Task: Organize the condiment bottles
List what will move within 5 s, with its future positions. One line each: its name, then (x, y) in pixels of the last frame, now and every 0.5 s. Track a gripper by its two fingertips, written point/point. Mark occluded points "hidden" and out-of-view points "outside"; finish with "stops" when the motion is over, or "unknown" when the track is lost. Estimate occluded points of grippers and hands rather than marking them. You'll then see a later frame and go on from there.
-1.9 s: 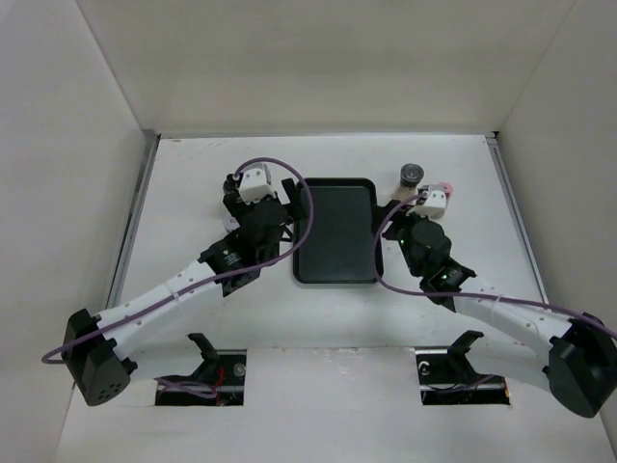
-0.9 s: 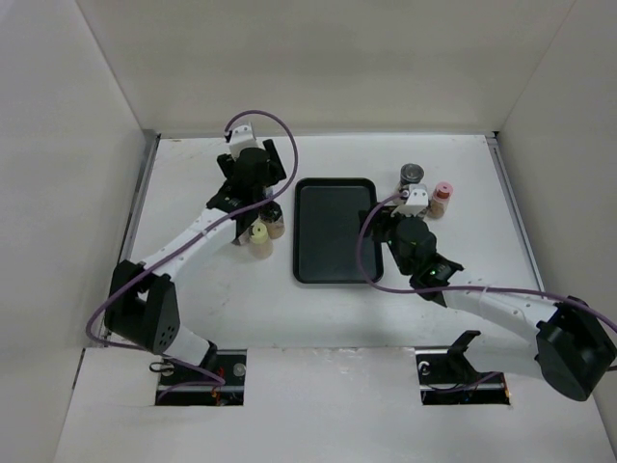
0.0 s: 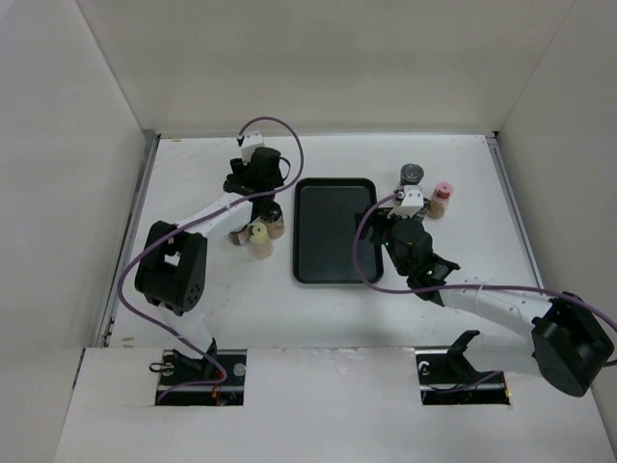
tall blue-label jar: hidden (286, 162) hidden hidden (310, 183) stops
robot's left gripper: (250, 180)/(270, 175) (270, 150)/(292, 146) (303, 174)/(324, 174) (298, 170)/(329, 169) (267, 188)/(302, 185) (247, 230)/(276, 227) (246, 234)/(269, 231) (265, 229)/(283, 228) (332, 190)/(350, 191) (333, 178)/(350, 179) (330, 183)/(351, 184)
robot's right gripper: (356, 213)/(383, 213) (359, 209)/(386, 209) (367, 205)/(394, 206) (367, 205)/(395, 207) (367, 205)/(395, 206) (367, 205)/(395, 206) (367, 205)/(394, 207) (367, 206)/(394, 207) (405, 197)/(429, 207) stops

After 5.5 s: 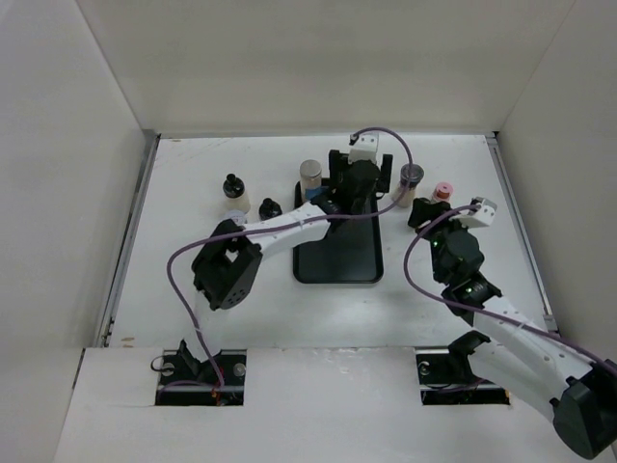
pink-cap bottle: (441, 200) hidden hidden hidden hidden (382, 168) (362, 183) (359, 188) stops
robot's left gripper: (346, 166)/(381, 170) (339, 197)/(360, 200) (302, 241)/(314, 242) (262, 235)/(286, 232) (250, 235)/(274, 229) (247, 234)/(271, 227) (246, 234)/(270, 226) (246, 234)/(270, 227) (237, 222)/(264, 211) (215, 231)/(241, 218) (218, 228)/(244, 216)
robot's right gripper: (417, 198)/(431, 205) (423, 199)/(447, 214) (430, 180)/(456, 195) (438, 183)/(461, 195) (453, 180)/(469, 189) (387, 146)/(405, 150) (357, 171)/(373, 172) (350, 178)/(374, 180) (371, 181)/(374, 182) (351, 230)/(375, 229) (347, 229)/(373, 229)

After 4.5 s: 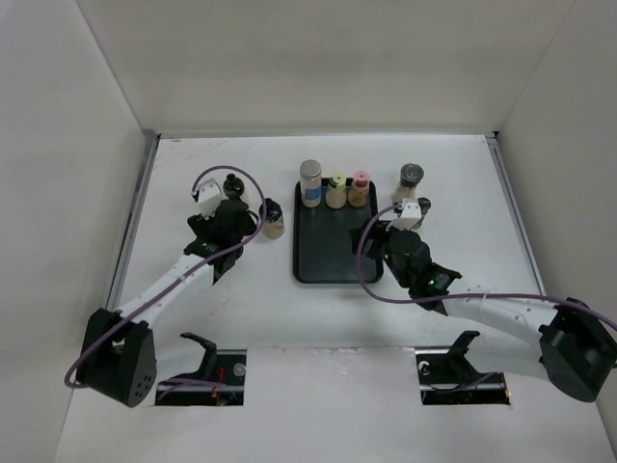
black-cap brown bottle: (272, 218) (272, 218) (272, 218) hidden (272, 218) (272, 218) (272, 218) hidden (272, 218) (295, 208) (360, 200)
robot's left gripper: (215, 231)/(241, 218) (218, 228)/(244, 216) (220, 233)/(241, 224) (261, 225)/(284, 222) (311, 203)/(332, 203) (314, 196)/(335, 197) (312, 195)/(340, 197) (255, 200)/(287, 195) (258, 209)/(281, 206) (281, 191)/(304, 191) (351, 186)/(372, 191)
robot's right gripper: (351, 230)/(375, 229) (347, 229)/(373, 229) (343, 231)/(371, 230) (372, 224)/(384, 226) (382, 222)/(399, 227) (377, 223)/(398, 229) (377, 222)/(398, 229) (375, 226)/(396, 232) (372, 228)/(393, 234) (386, 218)/(406, 224) (422, 219)/(429, 225)

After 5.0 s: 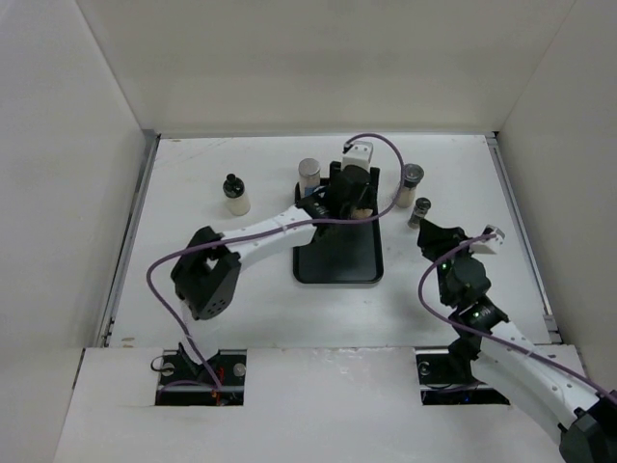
black-cap white bottle: (235, 194) (235, 194) hidden hidden hidden hidden hidden (333, 222) stops
robot's left gripper: (350, 185)/(371, 189) (342, 194)/(362, 199) (340, 189)/(371, 195) (250, 180)/(283, 173) (223, 196)/(252, 187) (224, 187)/(243, 180) (252, 194)/(274, 190) (318, 209)/(339, 212) (328, 206)/(349, 209) (313, 194)/(349, 197) (220, 234)/(250, 217)
robot's right gripper: (422, 219)/(429, 224) (414, 221)/(428, 230) (411, 220)/(425, 230) (408, 225)/(417, 231) (389, 226)/(407, 234) (383, 228)/(402, 235) (383, 227)/(402, 234) (387, 222)/(406, 230) (387, 222)/(406, 230) (388, 221)/(407, 229) (395, 215)/(403, 218)

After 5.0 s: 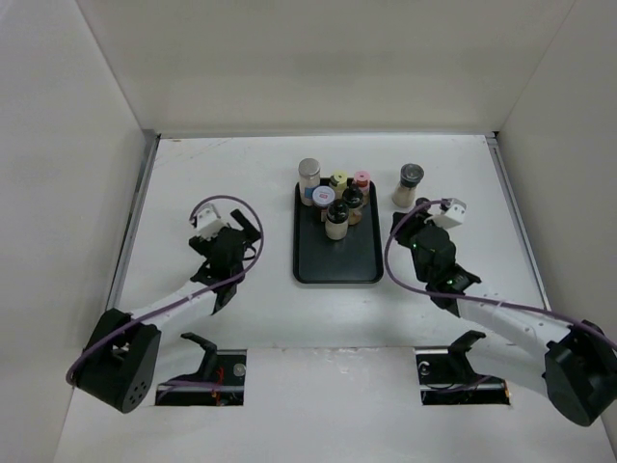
small dark spice bottle: (419, 212) (419, 212) hidden hidden hidden (305, 263) stops
gray-top grinder: (408, 185) (408, 185) (408, 185) (408, 185) (408, 185) (408, 185) (408, 185) (408, 185) (408, 185) (393, 203) (368, 233)
robot's left gripper: (218, 238)/(247, 220) (228, 243)/(254, 225) (233, 242)/(258, 225) stops
robot's right gripper: (395, 212)/(406, 217) (419, 194)/(448, 208) (415, 199)/(436, 207) (402, 205)/(417, 210) (321, 238)/(336, 236) (297, 252)/(311, 248) (290, 245)/(319, 236) (394, 155)/(425, 166) (398, 168)/(427, 174) (400, 186)/(422, 190) (359, 214)/(383, 213)

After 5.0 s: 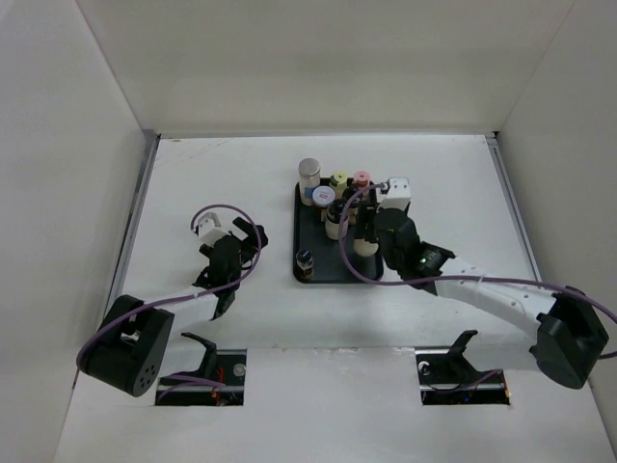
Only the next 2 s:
gray-top grinder: (367, 234) (366, 247) stops
robot's right gripper: (359, 214)/(383, 213) (356, 236)/(379, 234) (348, 238)/(379, 235) (385, 209)/(417, 217) (412, 219)/(438, 236)

